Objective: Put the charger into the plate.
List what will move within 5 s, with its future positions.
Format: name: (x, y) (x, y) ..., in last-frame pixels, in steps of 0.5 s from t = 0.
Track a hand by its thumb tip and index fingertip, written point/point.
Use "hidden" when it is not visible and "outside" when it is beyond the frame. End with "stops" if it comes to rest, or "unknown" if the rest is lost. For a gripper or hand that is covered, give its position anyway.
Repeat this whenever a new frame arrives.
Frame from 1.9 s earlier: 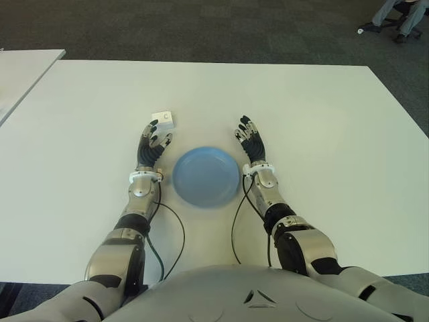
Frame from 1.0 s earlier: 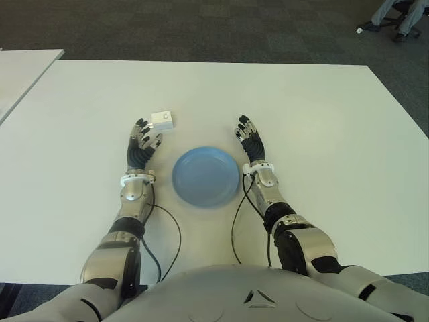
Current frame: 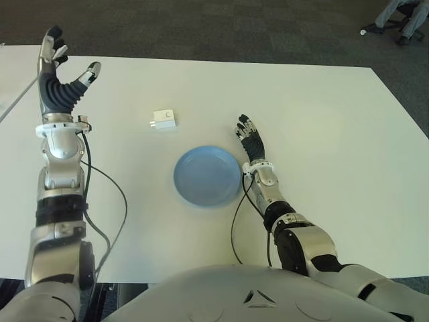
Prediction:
left robot hand: (98, 63)/(57, 27) (137, 65)/(101, 21) (168, 99)/(161, 54) (171, 122)/(172, 85) (173, 141)/(181, 110) (173, 141)/(175, 111) (173, 141)/(168, 112) (172, 142)/(167, 113) (170, 143)/(169, 115) (169, 145)/(170, 116) (153, 142)/(166, 116)

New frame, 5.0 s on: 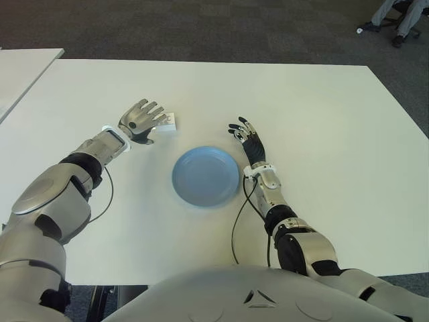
left robot hand: (153, 142)/(166, 116) (137, 146)/(154, 122) (131, 153)/(150, 127) (132, 157)/(149, 131) (136, 157)/(152, 129) (142, 154)/(156, 125) (150, 146)/(162, 116) (161, 143)/(169, 113) (166, 143)/(172, 114) (169, 142)/(172, 115) (170, 142)/(171, 115)

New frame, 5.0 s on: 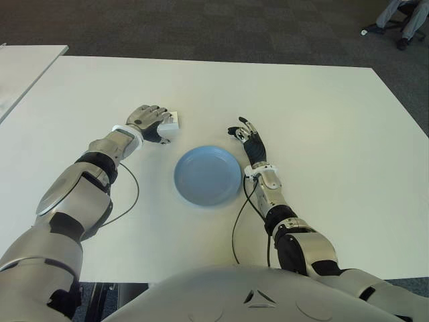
white charger: (168, 121) (168, 121) (169, 122) (169, 124) (169, 124) (167, 126) (161, 136) (153, 151) (147, 161) (146, 165) (146, 166)
left robot hand: (170, 142)/(171, 115) (169, 142)/(172, 118) (168, 143)/(173, 119) (167, 143)/(174, 120) (167, 144)/(174, 121) (165, 146)/(172, 123) (156, 158)/(165, 133) (147, 176)/(158, 148) (141, 189)/(152, 159) (140, 194)/(150, 163) (145, 188)/(154, 156)

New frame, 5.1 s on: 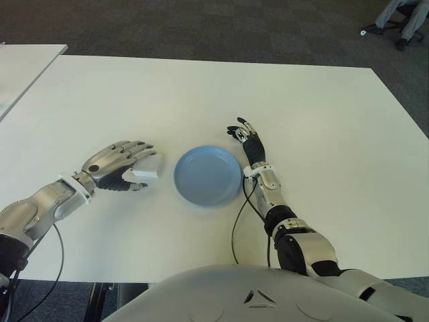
left robot hand: (147, 185)/(156, 152) (153, 164)/(157, 131) (156, 158)/(158, 127) (157, 161)/(160, 131) (154, 171)/(159, 143) (152, 178)/(159, 152) (152, 181)/(160, 156) (153, 182)/(160, 155) (153, 182)/(160, 153) stops

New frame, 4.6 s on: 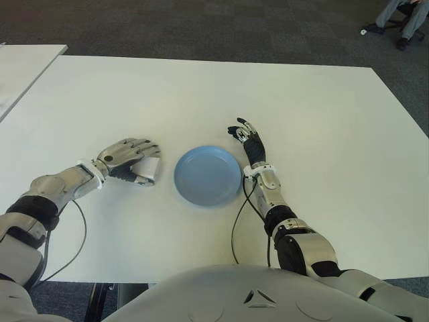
white charger: (145, 167) (145, 167) (145, 167) (145, 167) (145, 167) (144, 163) (144, 140) (144, 116) (151, 96) (170, 99) (190, 119)
left robot hand: (153, 183)/(160, 152) (153, 183)/(159, 151) (153, 183)/(158, 151) (153, 182)/(153, 153) (153, 182)/(151, 154) (154, 178)/(148, 149) (155, 156)/(147, 124) (158, 135)/(145, 99) (168, 117)/(149, 80) (186, 120)/(168, 83) (205, 138)/(190, 105)

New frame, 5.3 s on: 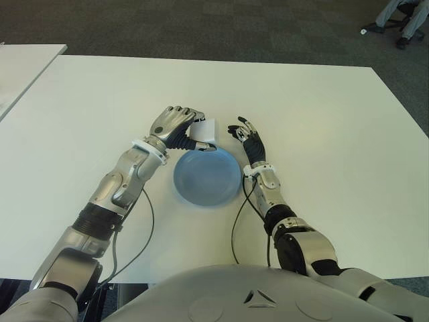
white charger: (202, 131) (205, 140) (206, 145) (200, 154) (197, 170) (196, 174) stops
left robot hand: (216, 148)/(203, 118) (216, 156)/(206, 127) (217, 161)/(207, 132) (211, 168)/(211, 132) (213, 165)/(213, 127) (211, 162)/(211, 123) (208, 156)/(207, 114) (199, 136)/(192, 90) (166, 105)/(145, 65) (155, 111)/(133, 81) (159, 132)/(140, 109)

